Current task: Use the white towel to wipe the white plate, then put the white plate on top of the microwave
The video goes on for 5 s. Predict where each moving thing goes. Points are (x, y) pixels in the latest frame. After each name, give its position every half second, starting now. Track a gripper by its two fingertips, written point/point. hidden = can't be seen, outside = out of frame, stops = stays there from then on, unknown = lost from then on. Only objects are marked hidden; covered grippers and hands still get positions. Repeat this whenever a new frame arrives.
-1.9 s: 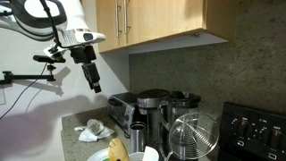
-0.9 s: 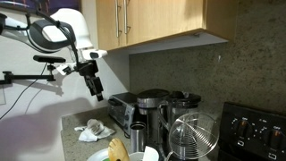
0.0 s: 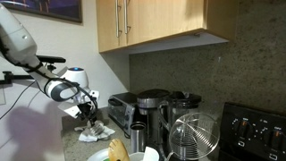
white towel: (95, 131) (95, 131) (95, 132) (96, 132) (100, 132) (111, 133) (107, 140) (98, 149) (97, 153) (102, 151) (104, 147)
white plate: (109, 159) (109, 159) (109, 159) (109, 159) (109, 159) (109, 159) (105, 159) (100, 159) (99, 159) (101, 159) (99, 158)
gripper: (93, 125)/(84, 120) (89, 135)/(80, 129) (93, 133)/(83, 129) (91, 138)/(86, 136) (93, 137)/(91, 136) (108, 130)/(107, 129) (101, 135)/(100, 134) (90, 150)/(89, 149) outside outside/(94, 159) (86, 155)/(86, 153)

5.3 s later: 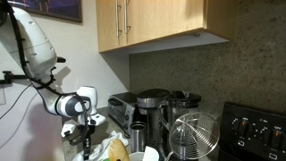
white towel: (101, 148) (104, 146) (103, 146) (105, 147) (105, 147) (104, 147) (106, 136) (97, 125) (89, 125) (89, 128) (91, 128)
gripper: (87, 159)/(87, 158) (95, 150)/(95, 149) (86, 152)/(85, 150) (94, 153)/(94, 153) (85, 151)/(85, 149) (91, 152)/(91, 151) (96, 131)/(96, 130) (87, 110)/(86, 109) (78, 118)/(77, 116) (83, 130)/(81, 128) (93, 127)/(88, 120)

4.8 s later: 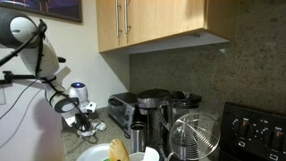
white plate: (101, 158) (101, 158) (101, 158) (101, 158) (101, 158) (101, 158) (103, 159) (103, 159) (103, 153) (104, 140) (110, 124)
gripper: (87, 130)/(84, 125) (97, 121)/(91, 114) (95, 128)/(88, 123) (95, 139)/(85, 137) (96, 147)/(85, 146) (96, 151)/(85, 150) (93, 153)/(89, 153) (92, 153)/(91, 153) (95, 145)/(95, 145) (94, 126)/(94, 126) (97, 110)/(97, 110)

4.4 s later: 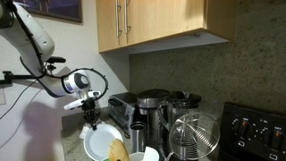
white plate: (103, 143) (109, 127) (115, 112) (119, 105) (122, 103) (126, 101) (130, 98) stops
gripper: (95, 130)/(95, 130) (96, 113)/(96, 113) (102, 104)/(102, 104) (106, 101)/(106, 101) (109, 101)/(109, 101) (116, 103)/(115, 103) (119, 101)/(119, 101) (120, 99)/(117, 103) (122, 95)/(115, 103) (118, 98)/(109, 104) (118, 98)/(109, 103)

